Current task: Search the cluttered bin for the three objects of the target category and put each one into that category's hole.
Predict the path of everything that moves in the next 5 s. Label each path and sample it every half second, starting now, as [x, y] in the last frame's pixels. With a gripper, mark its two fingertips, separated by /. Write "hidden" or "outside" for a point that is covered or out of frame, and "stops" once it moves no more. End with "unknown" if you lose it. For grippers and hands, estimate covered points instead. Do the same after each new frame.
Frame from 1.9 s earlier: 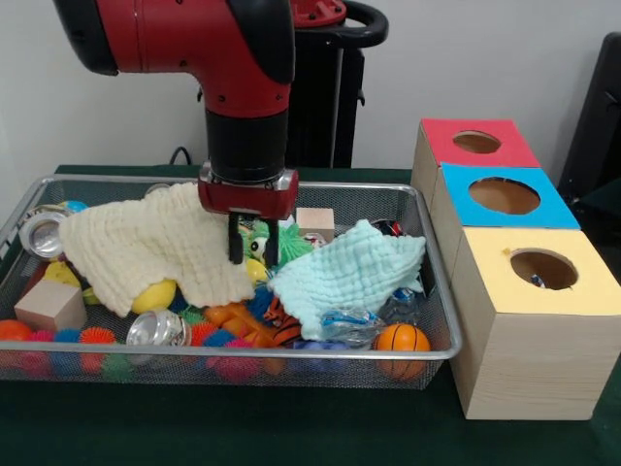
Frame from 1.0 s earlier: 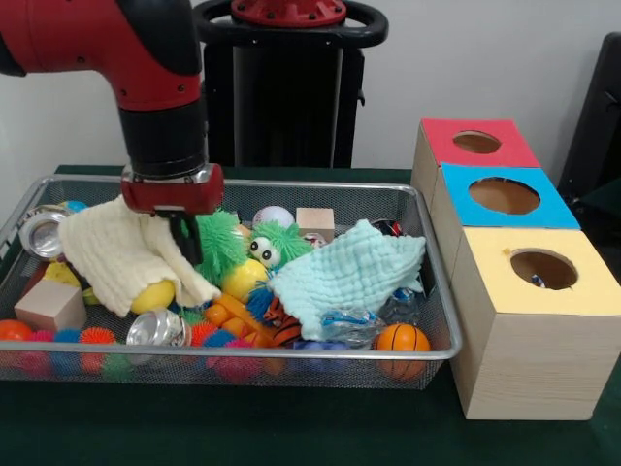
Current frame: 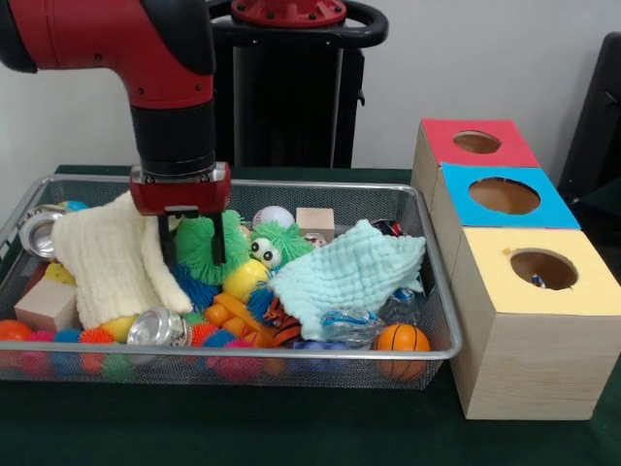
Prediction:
cream cloth: [115, 259] [121, 258] [132, 255] [134, 255] [134, 257] [124, 256] [122, 253] [121, 252] [115, 245] [107, 220] [91, 185]
gripper: [211, 264]/[175, 266] [200, 255]/[161, 256] [164, 243]/[125, 244] [143, 241]/[104, 240] [182, 247]/[147, 247] [173, 260]/[139, 260] [145, 267]/[141, 267] [142, 266]/[142, 266] [121, 243]/[121, 243] [105, 175]/[105, 175] [68, 119]/[68, 119]

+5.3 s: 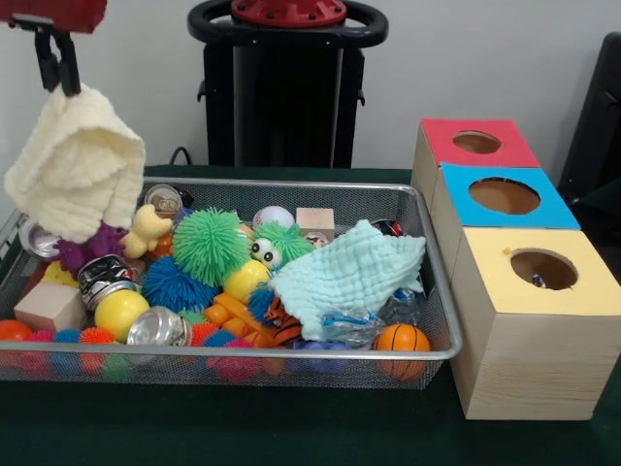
cream cloth: [79, 164] [70, 87] [58, 16] [21, 9] [9, 12] [23, 9] [39, 30] [57, 66] [90, 93] [104, 124] [111, 222]
gripper: [55, 95]/[55, 95] [37, 11]/[37, 11] outside outside outside outside outside outside outside [85, 26]/[85, 26] [81, 61]/[81, 61]

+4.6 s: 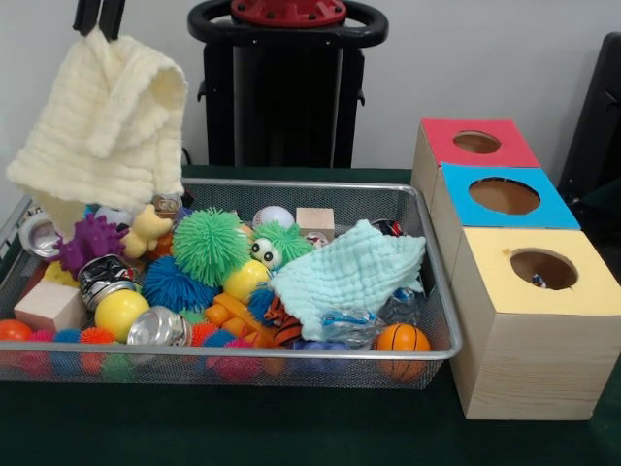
cream cloth: [106, 132] [112, 244] [119, 298] [122, 304] stops
gripper: [86, 35]/[86, 35] [83, 67]/[75, 65] [97, 75]/[43, 63] [128, 77]/[76, 64] [184, 88]/[138, 75] [208, 113]/[166, 96] [222, 127]/[184, 106] [289, 134]/[255, 115] [352, 146]/[319, 130] [353, 151]/[319, 141] [291, 185]/[260, 179]

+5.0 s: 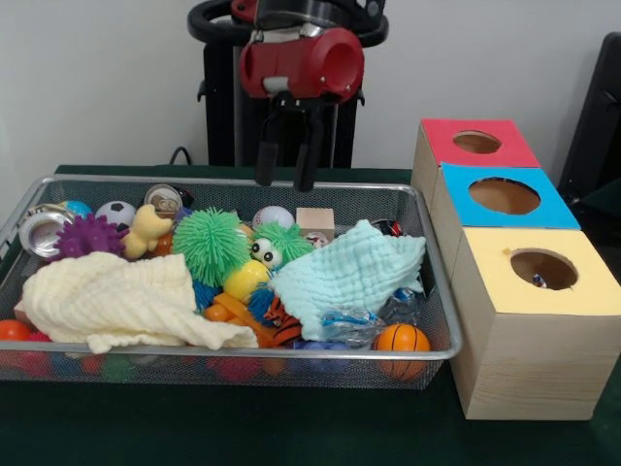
green spiky ball: [211, 247] [211, 247] [211, 247] [211, 247] [210, 246] [196, 244] [197, 244] [204, 246] stops
gripper: [291, 185]/[260, 179] [305, 230]/[274, 221] [352, 249]/[322, 237] [321, 260]/[298, 245] [240, 279]/[230, 259] [202, 289]/[197, 269] [221, 273]/[214, 253] [302, 189]/[294, 165] [294, 178]/[286, 156] [220, 235]/[219, 218] [250, 264]/[252, 246]

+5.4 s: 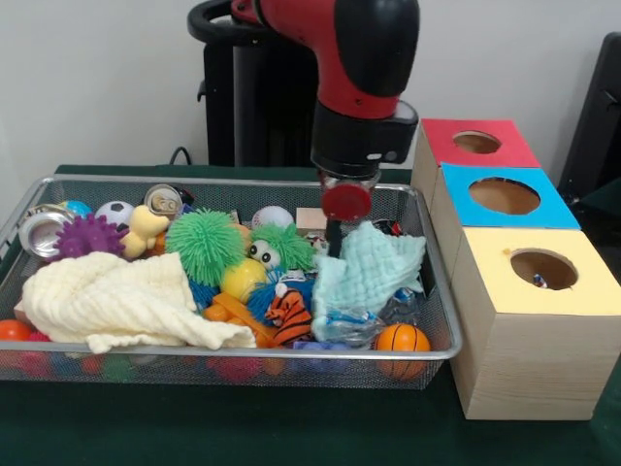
light blue cloth: [364, 273] [360, 276] [357, 278] [358, 280] [346, 277] [301, 266] [224, 246] [195, 241] [210, 248] [221, 250] [238, 249]
green spiky ball: [205, 247] [205, 247] [205, 247] [205, 247] [205, 247] [198, 246] [170, 243] [161, 246] [160, 246] [165, 244] [180, 241]
gripper: [324, 258]/[321, 238] [381, 253]/[374, 233] [355, 284]/[350, 265] [361, 288]/[355, 276] [348, 280]/[348, 280] [279, 254]/[278, 254] [194, 212]/[194, 212] [170, 207]/[170, 207] [192, 221]/[160, 212] [264, 241]/[227, 234] [326, 219]/[290, 212]

